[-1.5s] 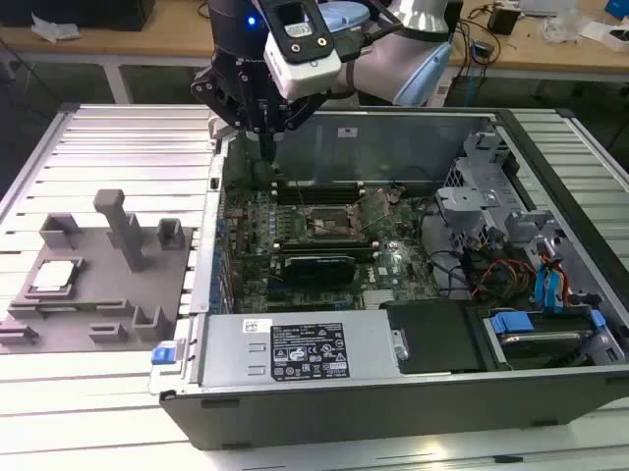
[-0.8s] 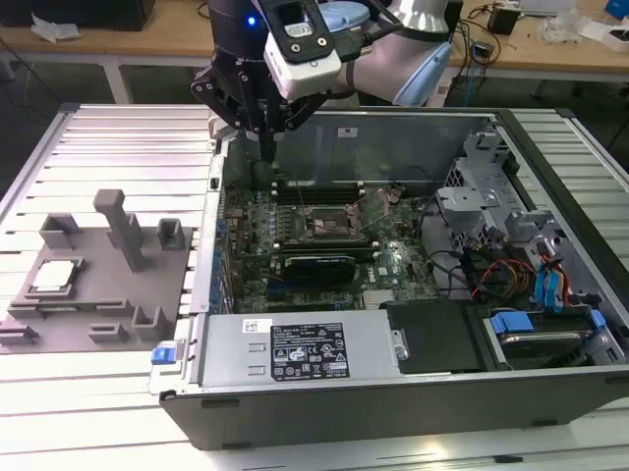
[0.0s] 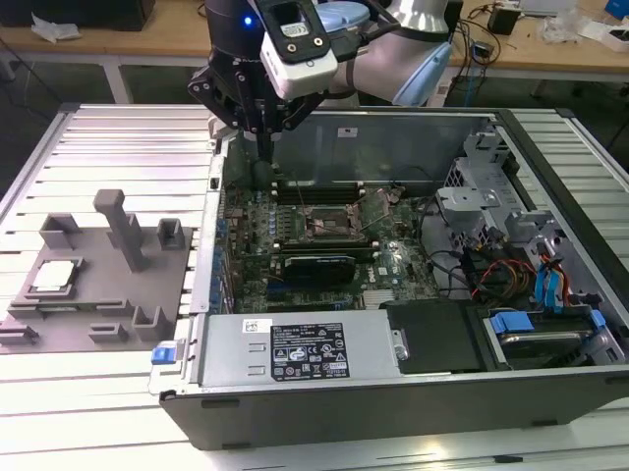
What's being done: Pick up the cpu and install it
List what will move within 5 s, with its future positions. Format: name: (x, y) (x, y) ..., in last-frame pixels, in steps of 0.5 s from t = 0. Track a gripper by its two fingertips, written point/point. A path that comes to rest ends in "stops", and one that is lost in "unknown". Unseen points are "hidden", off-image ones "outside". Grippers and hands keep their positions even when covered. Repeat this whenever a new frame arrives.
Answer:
gripper: (265, 158)/(265, 158) (261, 158)/(260, 158) (251, 158)/(251, 158) (245, 158)/(244, 158) (237, 158)/(237, 158) (228, 158)/(228, 158) (217, 158)/(216, 158) (208, 158)/(208, 158) (200, 157)/(200, 157) (193, 157)/(193, 157) (186, 157)/(185, 157)

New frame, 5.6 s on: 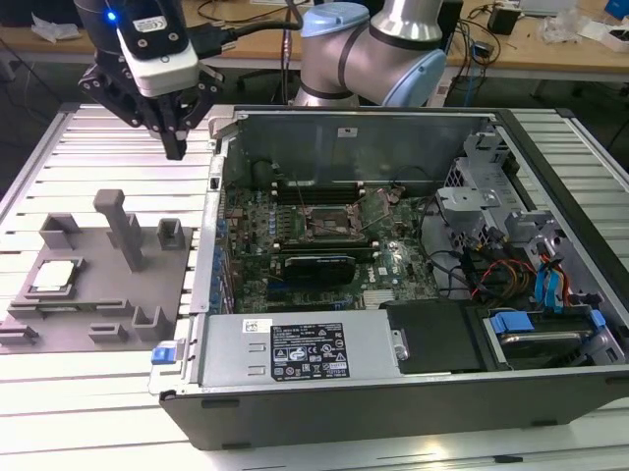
gripper: (178, 157)/(177, 157) (174, 157)/(174, 157) (170, 157)/(170, 157) (166, 157)/(165, 157) (159, 157)/(159, 157) (153, 157)/(152, 157) (147, 157)/(147, 157) (140, 157)/(140, 157) (134, 157)/(133, 157) (127, 157)/(127, 157) (120, 156)/(120, 156)

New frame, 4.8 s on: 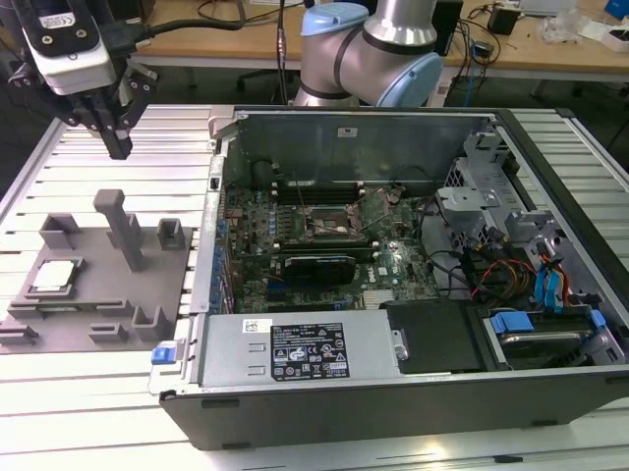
gripper: (123, 156)/(122, 156) (116, 156)/(116, 156) (110, 156)/(109, 156) (100, 157)/(100, 157) (92, 159)/(91, 159) (83, 164)/(83, 164) (75, 168)/(74, 168) (65, 172)/(64, 172) (58, 175)/(58, 175) (53, 177)/(52, 177) (48, 179)/(47, 179)

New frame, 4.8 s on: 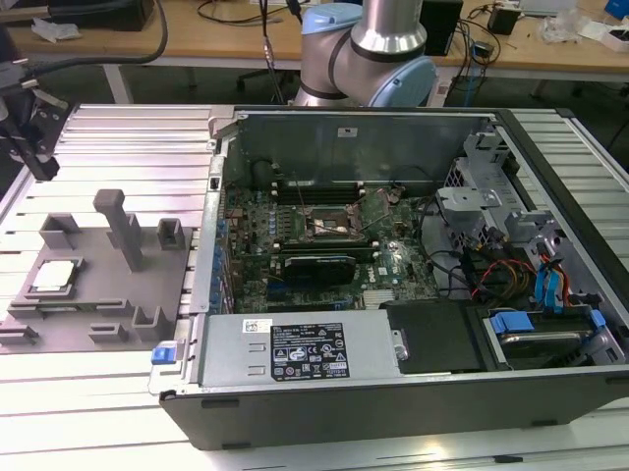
gripper: (50, 178)/(49, 178) (46, 182)/(45, 182) (42, 189)/(42, 189) (39, 197)/(38, 197) (38, 206)/(38, 206) (38, 208)/(38, 208) (39, 208)/(38, 208) (39, 209)/(38, 209) (38, 210)/(37, 210) (38, 214)/(38, 214) (38, 216)/(38, 216)

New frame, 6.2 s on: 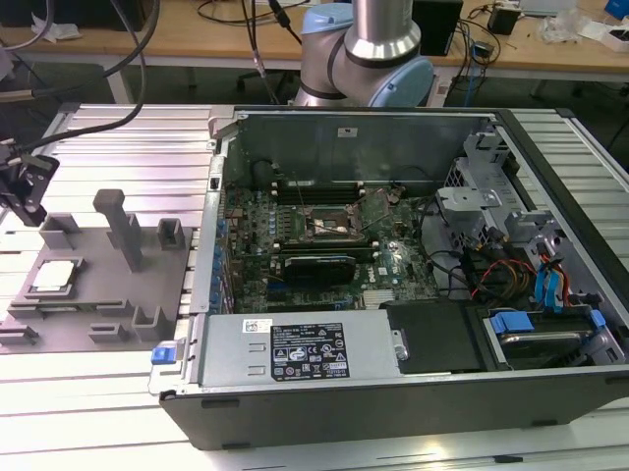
gripper: (39, 224)/(38, 224) (40, 226)/(39, 226) (41, 231)/(40, 231) (41, 235)/(40, 235) (41, 240)/(41, 240) (41, 242)/(40, 242) (40, 244)/(39, 244) (39, 245)/(38, 245) (37, 248)/(37, 248) (37, 257)/(37, 257) (40, 264)/(40, 264)

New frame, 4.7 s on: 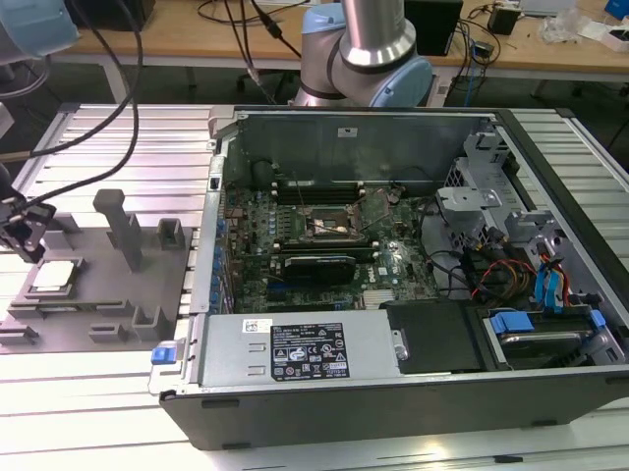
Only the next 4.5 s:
gripper: (38, 261)/(37, 260) (44, 266)/(43, 266) (48, 270)/(48, 270) (49, 272)/(49, 272) (50, 272)/(49, 272) (56, 272)/(43, 272) (64, 272)/(33, 271) (68, 273)/(31, 272) stops

